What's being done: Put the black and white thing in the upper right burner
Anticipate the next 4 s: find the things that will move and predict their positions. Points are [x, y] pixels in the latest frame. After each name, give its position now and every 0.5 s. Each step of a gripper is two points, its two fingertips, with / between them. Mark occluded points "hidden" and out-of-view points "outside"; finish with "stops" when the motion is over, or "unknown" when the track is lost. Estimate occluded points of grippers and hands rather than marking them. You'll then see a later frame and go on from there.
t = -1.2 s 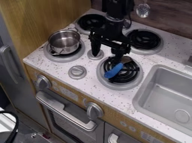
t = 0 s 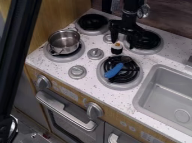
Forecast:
black and white sushi roll: [117, 48] [117, 48] [118, 48] [121, 46] [135, 39] [144, 36] [146, 35] stops
black robot gripper: [114, 43]/[131, 49] [109, 44]/[126, 49] [110, 50]/[125, 54] [115, 48]/[125, 51] [129, 41]/[139, 45] [138, 37]/[148, 41] [132, 35]/[146, 39] [122, 34]/[140, 39] [116, 33]/[137, 39]

